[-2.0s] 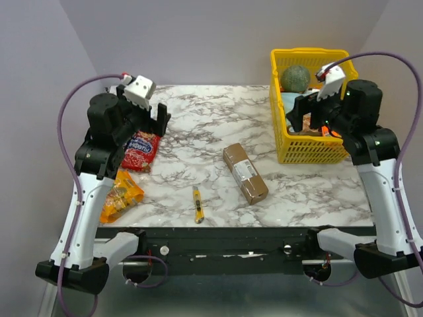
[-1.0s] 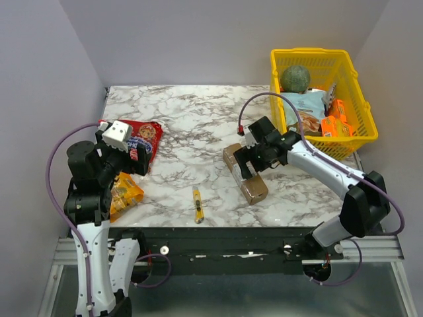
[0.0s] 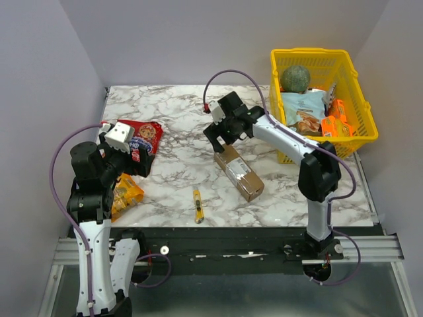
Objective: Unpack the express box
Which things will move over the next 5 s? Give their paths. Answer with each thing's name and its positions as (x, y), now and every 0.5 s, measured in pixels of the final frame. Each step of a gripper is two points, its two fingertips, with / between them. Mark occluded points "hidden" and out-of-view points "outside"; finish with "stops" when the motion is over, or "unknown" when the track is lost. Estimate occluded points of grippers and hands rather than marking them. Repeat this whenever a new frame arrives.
brown cardboard express box: (239, 172) (239, 172) (237, 170) (229, 162) stops
robot's left gripper: (130, 145)/(154, 154) (129, 140)/(152, 150) (129, 138)/(152, 147) (129, 141)/(152, 151) (113, 132)/(139, 140) (105, 141)/(133, 148) (109, 143)/(137, 150) (112, 143)/(139, 150) (122, 147)/(147, 156) (163, 135)/(177, 145) (199, 114)/(210, 123)
robot's right gripper: (216, 150)/(229, 137) (265, 187)/(265, 187) (261, 188)/(261, 188) (254, 166)/(258, 159) (207, 197)/(214, 186) (194, 212)/(207, 200) (192, 214)/(203, 206) (196, 214)/(200, 208) (208, 205)/(209, 202) (224, 167)/(225, 163) (229, 141)/(230, 137)

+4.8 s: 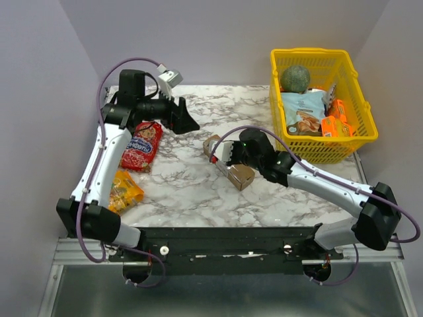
yellow utility knife: hidden hidden hidden hidden (224, 147) (230, 144) (235, 140) (237, 135) (237, 130) (237, 130) (236, 133)
robot's left gripper: (188, 116)/(200, 126) (207, 117)/(216, 124) (209, 127)/(216, 133) (214, 133)/(217, 136) (217, 138)/(217, 138) (217, 141)/(217, 141) (222, 145)/(222, 145) (225, 138)/(225, 138) (226, 134)/(226, 136) (220, 122)/(223, 131) (222, 136)/(223, 142)
robot's right gripper: (231, 146)/(232, 142) (227, 138)/(228, 134) (226, 135)/(226, 131) (225, 135)/(226, 131) (225, 137)/(227, 127) (242, 125)/(244, 111) (244, 138)/(244, 127) (250, 135)/(248, 125) (245, 129)/(245, 129) stops

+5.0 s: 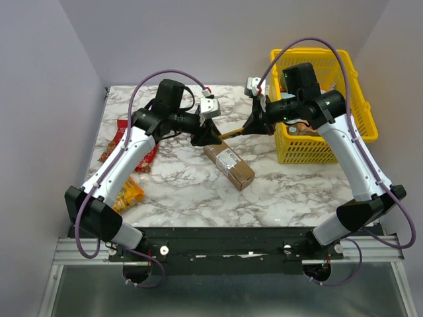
yellow utility knife: (236, 133) (236, 134) (238, 136) (241, 133) (245, 125) (248, 120) (249, 118) (250, 117) (249, 120) (248, 126) (251, 131)
robot's left gripper: (222, 136)/(223, 142) (223, 140)/(223, 140) (225, 146)/(225, 147) (227, 143)/(227, 143) (232, 134)/(232, 134) (237, 129)/(237, 129) (240, 127)/(240, 127) (242, 127)/(242, 127) (241, 127)/(241, 128) (210, 113)/(214, 116) (209, 123)/(212, 124)
robot's right gripper: (242, 130)/(242, 130) (240, 131)/(240, 131) (239, 126)/(245, 111) (251, 114)/(254, 101) (244, 135)/(244, 120) (242, 136)/(243, 122) (242, 133)/(243, 121) (241, 129)/(242, 120) (242, 125)/(242, 124) (243, 132)/(244, 131) (247, 128)/(248, 127)

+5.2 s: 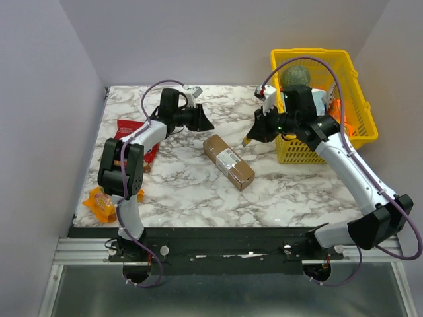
brown cardboard express box: (229, 162) (229, 164) (230, 166) (231, 167) (231, 167) (231, 170) (231, 172) stops
yellow utility knife: (253, 133) (251, 133) (241, 137) (228, 141) (221, 141) hidden hidden hidden hidden hidden hidden
robot's left gripper: (211, 125)/(214, 126) (211, 137)/(213, 137) (208, 145)/(211, 146) (221, 148)/(221, 148) (224, 148)/(224, 148) (221, 148)/(221, 148) (221, 149)/(221, 149) (223, 145)/(223, 145) (222, 152)/(222, 152) (223, 151)/(223, 151) (222, 157)/(222, 157)
robot's right gripper: (248, 135)/(249, 134) (245, 134)/(246, 133) (239, 136)/(240, 135) (220, 144)/(221, 142) (210, 142)/(211, 141) (207, 143)/(208, 142) (205, 146)/(206, 145) (204, 147)/(205, 146) (202, 151)/(203, 150) (201, 155)/(202, 154) (201, 157)/(201, 156)

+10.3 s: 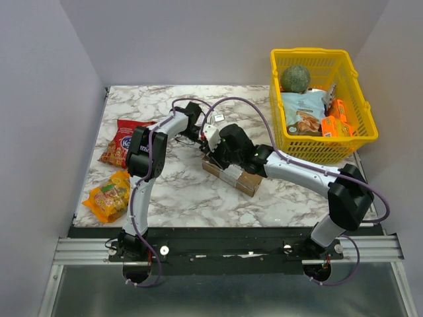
robot's left gripper: (223, 160)/(223, 160) (224, 161)/(224, 161) (224, 161)/(224, 161) (225, 161)/(225, 161) (225, 162)/(225, 162) (225, 163)/(225, 163) (225, 162)/(225, 162) (210, 128)/(210, 128) (218, 153)/(218, 153) (216, 161)/(216, 161) (216, 161)/(216, 161)
robot's right gripper: (211, 159)/(212, 158) (215, 162)/(216, 160) (215, 162)/(216, 161) (217, 163)/(218, 161) (217, 164)/(217, 162) (220, 167)/(221, 166) (223, 169)/(223, 168) (210, 162)/(210, 160) (214, 163)/(215, 162) (216, 163)/(216, 162) (221, 165)/(221, 164)

